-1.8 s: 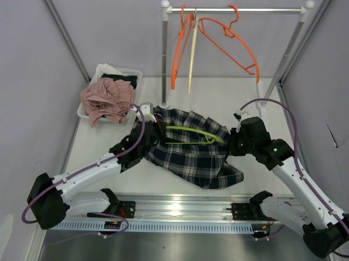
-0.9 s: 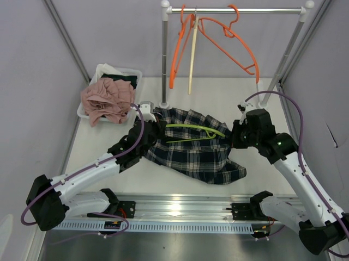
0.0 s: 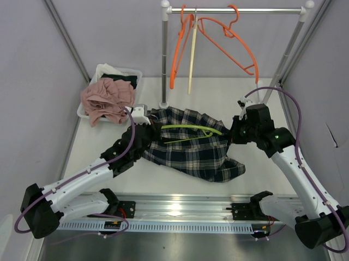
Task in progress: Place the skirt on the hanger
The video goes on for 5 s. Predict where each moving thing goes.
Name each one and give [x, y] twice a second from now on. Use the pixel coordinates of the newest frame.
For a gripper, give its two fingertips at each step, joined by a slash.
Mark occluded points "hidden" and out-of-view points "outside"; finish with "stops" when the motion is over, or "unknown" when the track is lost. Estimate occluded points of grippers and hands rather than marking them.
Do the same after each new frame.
navy plaid skirt: [190, 144] [190, 144] [190, 144] [190, 144] [190, 144] [190, 143] [190, 143] [190, 143] [191, 141] [190, 142] [180, 147]
green hanger: [177, 135] [176, 135] [176, 135] [176, 136] [176, 136] [177, 134] [177, 132] [176, 132] [176, 130] [177, 132] [171, 141]
robot's left gripper: [160, 123]/[160, 123] [160, 124]/[160, 124] [160, 124]/[160, 124] [160, 124]/[160, 124] [159, 125]/[159, 125] [162, 124]/[162, 124] [162, 119]/[162, 119] [161, 120]/[161, 120] [161, 118]/[161, 118] [163, 121]/[163, 121] [160, 133]/[160, 133]
robot's right gripper: [227, 137]/[227, 137] [227, 137]/[227, 137] [227, 137]/[227, 137] [228, 135]/[228, 135] [228, 134]/[228, 134] [228, 134]/[228, 134] [230, 133]/[230, 133] [228, 134]/[228, 134] [228, 128]/[228, 128] [222, 130]/[222, 130] [218, 139]/[226, 139]

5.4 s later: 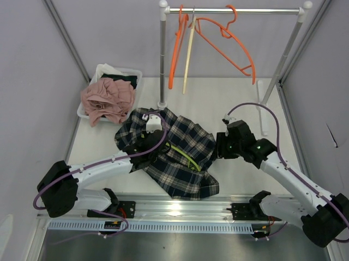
navy plaid skirt: [170, 152] [170, 152] [170, 152] [170, 152] [170, 152] [172, 151] [178, 147] [184, 142] [185, 142] [186, 150] [189, 170]
green hanger: [165, 148] [165, 148] [165, 148] [165, 148] [165, 147] [167, 146] [173, 141] [177, 136] [180, 135] [186, 147] [195, 174]
robot's left gripper: [158, 136]/[158, 136] [158, 136]/[158, 136] [159, 136]/[159, 136] [159, 135]/[159, 135] [160, 135]/[160, 135] [160, 135]/[160, 135] [164, 129]/[164, 129] [168, 125]/[168, 125] [168, 125]/[168, 125] [177, 135]/[177, 135] [188, 164]/[188, 164]
robot's right gripper: [213, 154]/[221, 153] [194, 173]/[203, 172] [197, 176]/[199, 176] [201, 157]/[206, 157] [194, 179]/[205, 177] [200, 176]/[200, 176] [217, 157]/[217, 157] [224, 143]/[224, 143] [221, 145]/[221, 145] [231, 143]/[231, 143] [223, 142]/[231, 142]

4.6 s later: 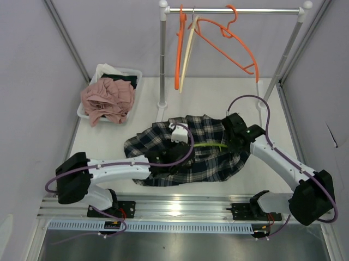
navy plaid skirt: [187, 153] [187, 171] [178, 164] [180, 158] [180, 146] [175, 150] [174, 151] [174, 151] [174, 151] [174, 151] [175, 149]
green hanger: [189, 152] [194, 175] [183, 166] [183, 156] [176, 154] [171, 157] [171, 158] [171, 158] [171, 158] [172, 153] [171, 148]
robot's left gripper: [183, 145]/[183, 145] [187, 164]/[187, 164] [174, 151]/[174, 151] [177, 144]/[177, 144] [171, 141]/[171, 141] [166, 144]/[166, 144] [166, 144]/[166, 144] [166, 144]/[166, 144] [166, 144]/[166, 144] [162, 136]/[162, 136] [160, 134]/[160, 134]
robot's right gripper: [233, 149]/[235, 149] [225, 144]/[233, 145] [217, 150]/[231, 152] [221, 139]/[221, 139] [224, 111]/[225, 111] [218, 137]/[230, 139] [210, 168]/[217, 168] [209, 176]/[215, 176] [211, 177]/[211, 177] [215, 174]/[215, 174] [219, 159]/[219, 159]

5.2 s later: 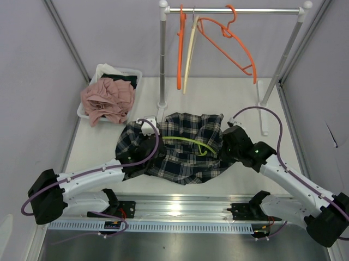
navy plaid skirt: [176, 148] [177, 147] [178, 147] [178, 147] [178, 147] [180, 146] [183, 147] [191, 146] [184, 137] [188, 138] [190, 138]
green hanger: [171, 146] [171, 145] [172, 145] [172, 145] [172, 146] [173, 146] [175, 144] [176, 131] [176, 114] [178, 118] [182, 113]
robot's left gripper: [159, 133]/[159, 133] [158, 133]/[158, 133] [157, 133]/[157, 133] [158, 134]/[158, 134] [159, 135]/[159, 135] [161, 135]/[161, 135] [170, 132]/[170, 132] [176, 119]/[176, 119] [181, 101]/[181, 101] [187, 110]/[187, 110] [191, 102]/[191, 102]
robot's right gripper: [220, 155]/[220, 155] [222, 151]/[222, 151] [223, 151]/[223, 151] [224, 147]/[224, 147] [223, 145]/[223, 145] [223, 144]/[223, 144] [217, 132]/[217, 132] [217, 122]/[217, 122] [216, 112]/[216, 112] [220, 116]/[220, 116] [212, 123]/[216, 121]

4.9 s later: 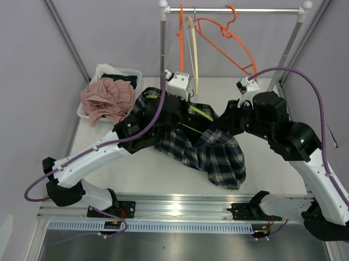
navy plaid skirt: [189, 137] [195, 143] [200, 148] [203, 152] [211, 158] [237, 150] [255, 124] [263, 95] [251, 124] [264, 95] [257, 73]
green hanger: [182, 113] [185, 118] [188, 123] [191, 124] [214, 126] [253, 118] [268, 86] [270, 53] [263, 85] [275, 55] [276, 29]
robot's left gripper: [190, 101]/[190, 101] [193, 108]/[193, 108] [196, 109]/[196, 109] [197, 109]/[197, 109] [183, 95]/[195, 102] [165, 96]/[178, 103] [163, 103]/[174, 111] [155, 108]/[166, 117] [156, 110]/[167, 118] [161, 110]/[171, 119] [161, 110]/[172, 119]
robot's right gripper: [215, 121]/[217, 121] [208, 123]/[220, 114] [200, 126]/[211, 116] [202, 126]/[203, 125] [227, 135]/[229, 135] [257, 127]/[259, 128] [273, 95]/[274, 96] [278, 60]/[280, 60] [265, 93]/[266, 93] [280, 65]/[282, 65] [279, 37]/[281, 37]

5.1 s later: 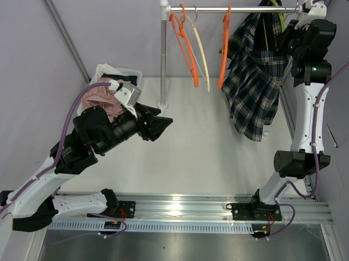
navy plaid skirt: [255, 69] [261, 72] [264, 79] [267, 79] [269, 76] [269, 76] [268, 76] stops
green hanger: [276, 24] [276, 29] [278, 36] stops
pink skirt: [107, 101] [107, 101] [107, 101] [107, 101] [107, 101] [107, 101] [107, 101] [115, 103] [136, 111] [156, 133] [165, 144]
robot's left gripper: [161, 110]/[172, 119] [161, 110]/[172, 118] [156, 107]/[170, 116] [136, 96]/[154, 99] [104, 105]/[118, 97] [102, 109]/[112, 100] [110, 99]/[110, 99] [120, 97]/[120, 97] [135, 92]/[135, 92] [177, 127]/[177, 127] [189, 136]/[189, 136]
robot's right gripper: [279, 37]/[281, 37] [278, 42]/[280, 42] [279, 36]/[299, 44] [271, 67]/[291, 76] [243, 117]/[258, 123] [237, 129]/[251, 133] [235, 131]/[250, 135] [233, 128]/[247, 132] [210, 133]/[224, 132] [195, 143]/[210, 140] [190, 156]/[201, 154]

